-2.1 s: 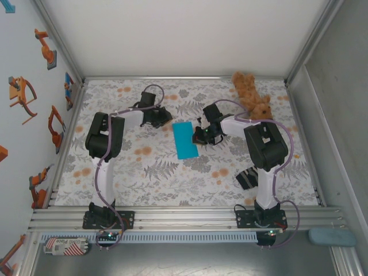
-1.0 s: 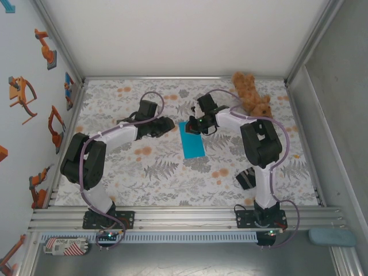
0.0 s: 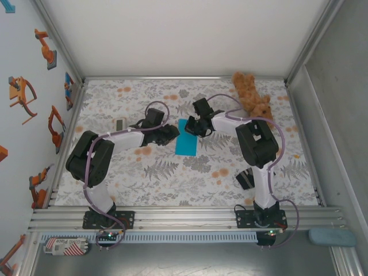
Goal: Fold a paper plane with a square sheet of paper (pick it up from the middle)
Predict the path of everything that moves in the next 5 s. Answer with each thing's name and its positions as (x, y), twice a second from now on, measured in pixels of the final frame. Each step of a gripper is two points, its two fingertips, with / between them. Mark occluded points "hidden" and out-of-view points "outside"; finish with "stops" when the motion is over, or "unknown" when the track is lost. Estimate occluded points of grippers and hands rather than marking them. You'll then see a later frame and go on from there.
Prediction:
robot's left gripper: (175, 137)/(179, 135) (180, 130)/(184, 127) stops
robot's right gripper: (187, 131)/(187, 131) (196, 123)/(202, 126) (198, 132)/(204, 135) (195, 145)/(201, 149) (195, 150)/(200, 153) (195, 150)/(198, 153) (195, 151)/(198, 153) (194, 149)/(196, 151) (196, 149)/(196, 149) (198, 152)/(198, 152) (195, 147)/(195, 147)

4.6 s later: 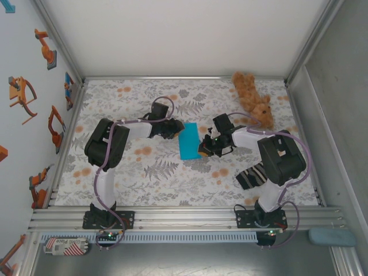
robot's right gripper: (198, 152)/(198, 152) (194, 145)/(194, 145) (188, 143)/(188, 143) (186, 143)/(186, 143) stops

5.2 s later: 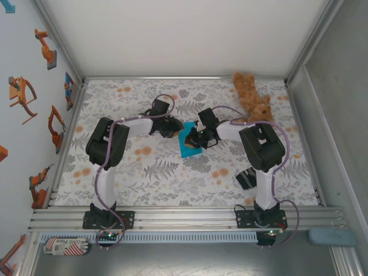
robot's left gripper: (179, 132)/(183, 129) (161, 122)/(166, 118) (172, 132)/(176, 129) (183, 140)/(184, 139) (184, 141)/(185, 141) (183, 143)/(183, 143) stops
robot's right gripper: (185, 144)/(186, 145) (181, 141)/(187, 144) (186, 144)/(187, 145) (187, 145)/(187, 145) (187, 145)/(187, 145) (187, 145)/(187, 145) (189, 138)/(189, 138) (191, 143)/(191, 143) (200, 140)/(200, 140) (197, 137)/(197, 137) (196, 139)/(197, 139)

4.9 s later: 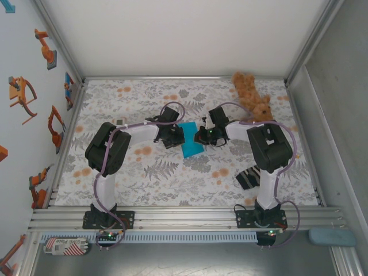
robot's left gripper: (182, 143)/(182, 143) (183, 142)/(183, 142) (182, 139)/(182, 139) (183, 139)/(183, 139) (182, 132)/(184, 132) (190, 144)/(190, 144) (188, 147)/(189, 147) (187, 149)/(188, 149) (186, 150)/(187, 149) (182, 154)/(182, 154) (183, 149)/(183, 149)
robot's right gripper: (195, 140)/(195, 140) (204, 132)/(204, 132) (191, 140)/(191, 140) stops

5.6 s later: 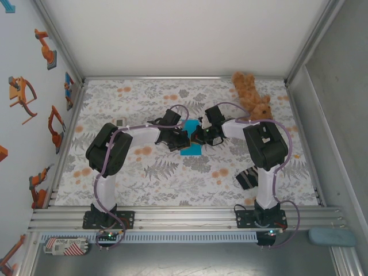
robot's left gripper: (190, 147)/(190, 147) (186, 150)/(186, 150) (183, 150)/(183, 150) (184, 150)/(184, 150) (184, 150)/(184, 150) (184, 150)/(184, 150) (183, 151)/(183, 151) (186, 144)/(187, 143) (185, 140)/(187, 139) stops
robot's right gripper: (191, 142)/(191, 142) (191, 142)/(191, 142) (191, 142)/(191, 142) (191, 141)/(191, 141) (188, 141)/(188, 141) (186, 147)/(186, 147) (194, 141)/(194, 141) (207, 130)/(208, 131) (198, 136)/(203, 139) (195, 139)/(200, 142) (194, 140)/(198, 143)

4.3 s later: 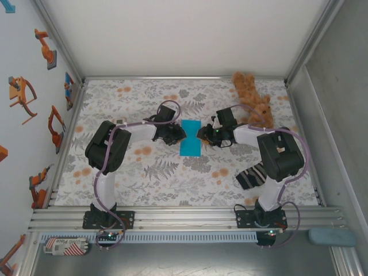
blue sheet of paper: (190, 138) (191, 138) (191, 137) (191, 137) (191, 137) (190, 137) (189, 130) (184, 106) (183, 103) (183, 105) (177, 114)
robot's left gripper: (184, 139)/(186, 138) (183, 140)/(185, 138) (184, 140)/(185, 138) (183, 140)/(185, 138) (183, 140)/(185, 138) (183, 140)/(185, 138) (173, 127)/(177, 124) (170, 119)/(177, 110) (177, 110)/(180, 105) (178, 109)/(178, 108) (169, 110)/(169, 109)
robot's right gripper: (197, 137)/(201, 140) (194, 140)/(198, 143) (195, 139)/(198, 142) (195, 139)/(198, 142) (194, 138)/(197, 140) (192, 134)/(194, 135) (193, 132)/(193, 132) (188, 102)/(188, 102) (188, 99)/(189, 99) (192, 100)/(194, 102) (214, 105)/(221, 109)

